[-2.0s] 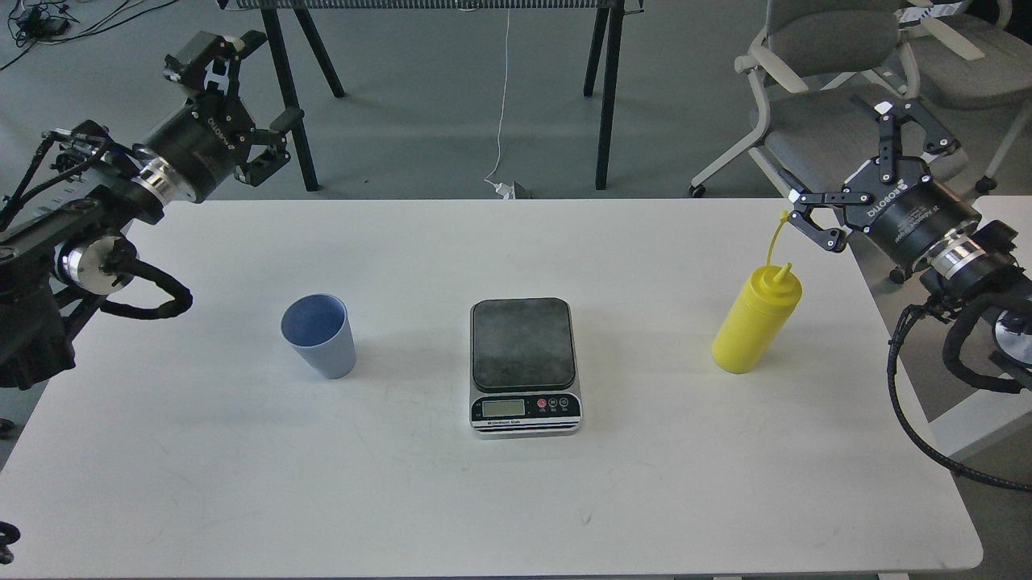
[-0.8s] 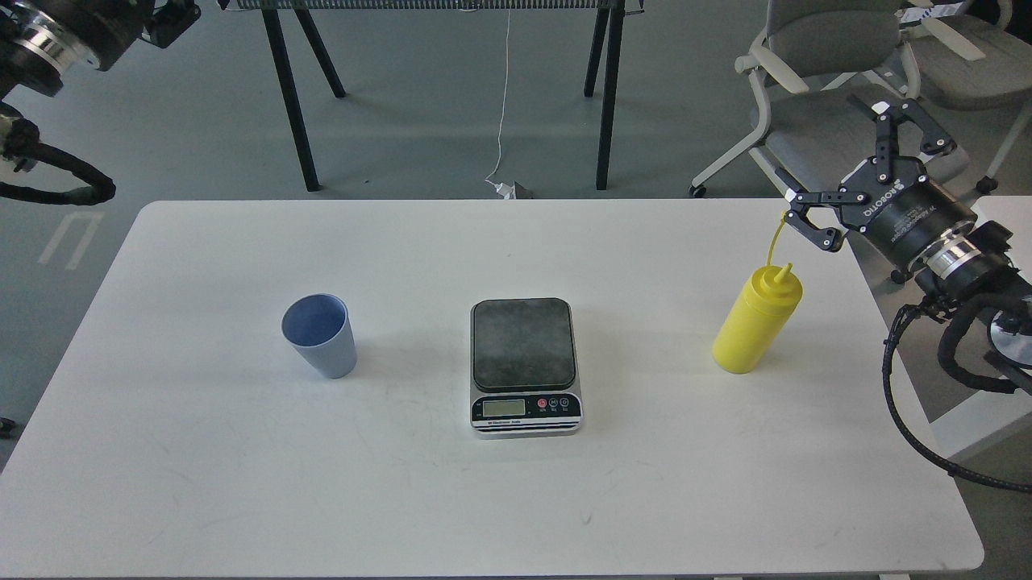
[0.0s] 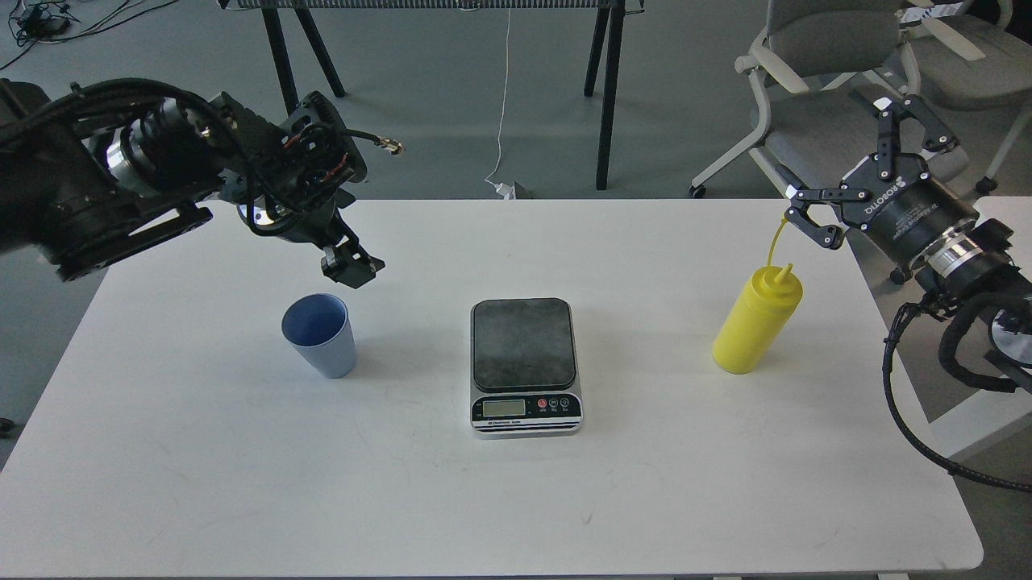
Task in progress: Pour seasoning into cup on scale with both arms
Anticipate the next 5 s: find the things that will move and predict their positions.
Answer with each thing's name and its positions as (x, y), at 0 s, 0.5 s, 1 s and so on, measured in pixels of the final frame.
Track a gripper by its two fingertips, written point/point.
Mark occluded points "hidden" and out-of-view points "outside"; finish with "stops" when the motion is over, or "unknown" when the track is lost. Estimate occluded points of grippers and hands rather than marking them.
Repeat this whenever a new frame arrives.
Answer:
blue plastic cup: (321, 335) (321, 335) (321, 335) (321, 335) (321, 335) (328, 331) (350, 314) (347, 256) (500, 259) (514, 321) (531, 321)
robot's left gripper: (374, 275)/(350, 214) (310, 313)/(291, 254) (307, 317)/(287, 264) (319, 327)/(299, 278) (327, 331)/(309, 290) (327, 311)/(327, 311) (339, 302)/(339, 302) (338, 250)/(337, 249) (494, 236)/(494, 234) (511, 302)/(511, 299) (534, 333)/(526, 308)
robot's right gripper: (855, 94)/(786, 161) (852, 105)/(785, 171) (852, 115)/(785, 179) (856, 117)/(789, 181) (859, 124)/(793, 187) (863, 126)/(796, 189) (863, 131)/(796, 193) (863, 132)/(797, 194) (869, 130)/(802, 192) (877, 130)/(810, 192) (876, 137)/(809, 199)

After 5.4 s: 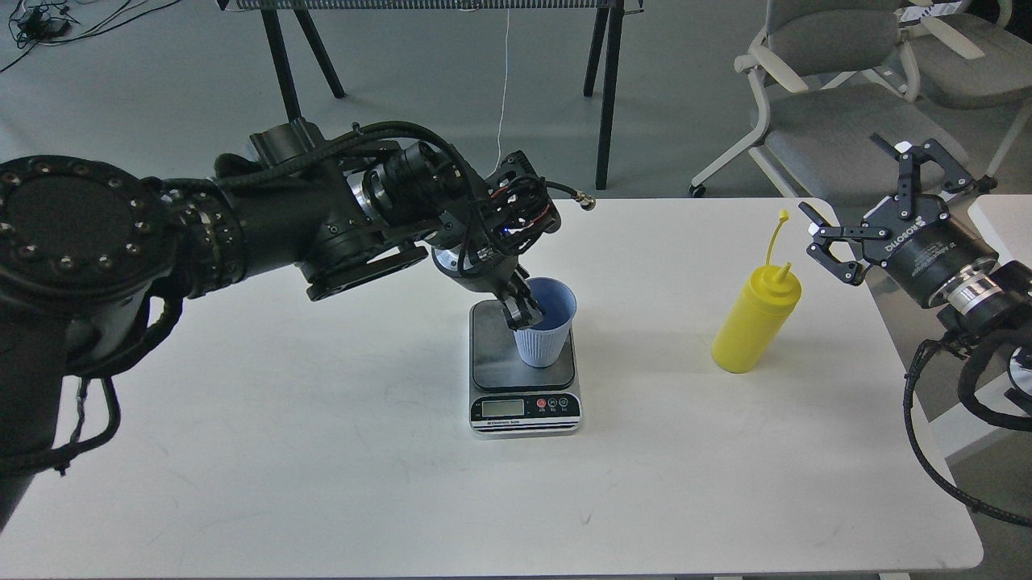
robot's left gripper: (537, 320)/(523, 284) (585, 244)/(546, 198) outside (232, 3)/(223, 64) (239, 61)/(229, 117) (254, 82)/(243, 136) (256, 96)/(244, 149) (247, 93)/(237, 147) (245, 108)/(235, 162) (244, 117)/(235, 170) (242, 120)/(235, 173)
robot's right gripper: (877, 137)/(810, 199) (883, 130)/(814, 191) (961, 53)/(873, 122) outside outside (948, 372)/(872, 385) (895, 344)/(823, 360) (856, 335)/(787, 352) (831, 329)/(763, 346) (810, 310)/(744, 328) (794, 313)/(730, 330)

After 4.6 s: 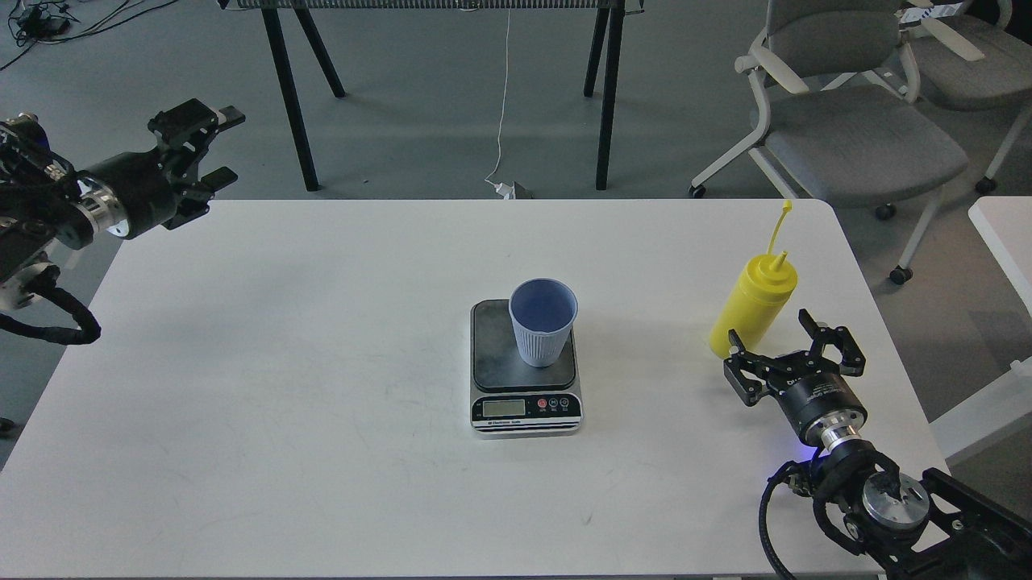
yellow squeeze bottle: (753, 306) (753, 305) (756, 302) (767, 284) (784, 220) (768, 3) (589, 81) (560, 137) (554, 169) (547, 184) (542, 180)
robot's left gripper: (241, 118)/(234, 172) (242, 120)/(235, 173) (243, 133)/(236, 187) (242, 137)/(236, 190) (236, 136)/(232, 190) (232, 122)/(232, 178) (231, 120)/(232, 177) (245, 126)/(246, 182) (259, 129)/(260, 184) stops
robot's right gripper: (803, 313)/(738, 330) (793, 312)/(729, 329) (797, 293)/(733, 311) (769, 279)/(755, 283) (781, 216)/(780, 216) outside (578, 78)/(579, 78) (538, 152)/(538, 153) (547, 180)/(548, 180) (537, 197)/(538, 197) (536, 153)/(537, 153)

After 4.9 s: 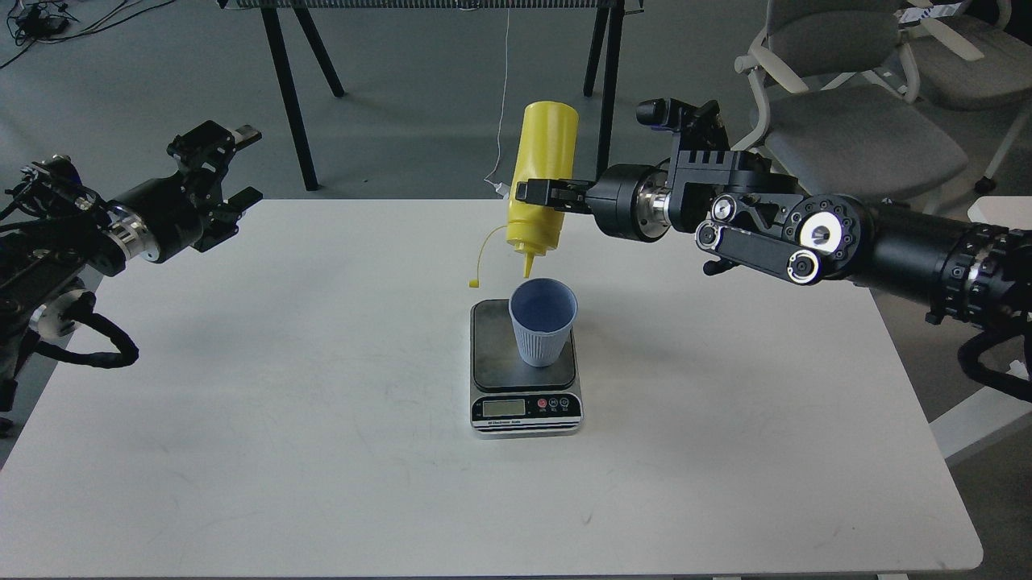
yellow squeeze bottle: (542, 180) hidden (998, 10) (857, 220) (804, 283) (769, 304) (757, 308) (752, 310) stops
robot's left gripper: (258, 136)/(259, 191) (259, 139)/(258, 193) (266, 142)/(264, 196) (266, 145)/(265, 199) (270, 145)/(268, 199) (270, 145)/(269, 199) (269, 144)/(268, 198) (269, 145)/(268, 199) (269, 145)/(268, 199) (267, 135)/(267, 189) outside/(268, 45)
robot's right gripper: (533, 183)/(534, 183) outside outside (854, 223)/(853, 223) (814, 272)/(813, 272) (771, 293)/(770, 293) (785, 293)/(740, 300) (791, 305)/(728, 318) (813, 324)/(748, 341) (955, 266)/(870, 295) (1022, 88)/(925, 139)

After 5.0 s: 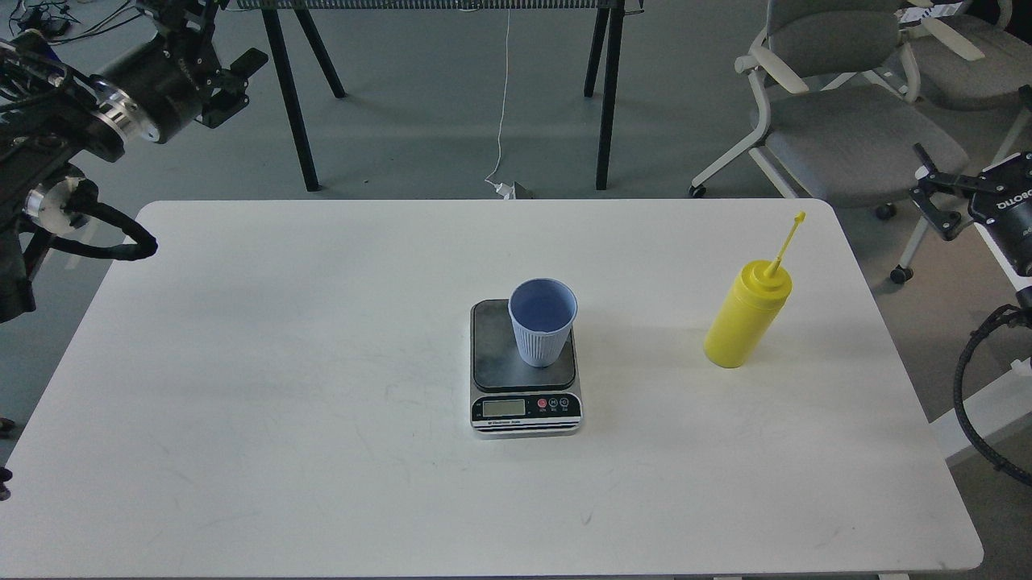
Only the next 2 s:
robot's left gripper: outside/(272, 42) outside/(424, 13) outside/(394, 69) (316, 45)/(333, 111) (309, 28)/(327, 96)
robot's right gripper: (1020, 88)/(923, 138) (969, 88)/(883, 138) (965, 92)/(880, 141) (965, 89)/(880, 139) (971, 101)/(886, 149)

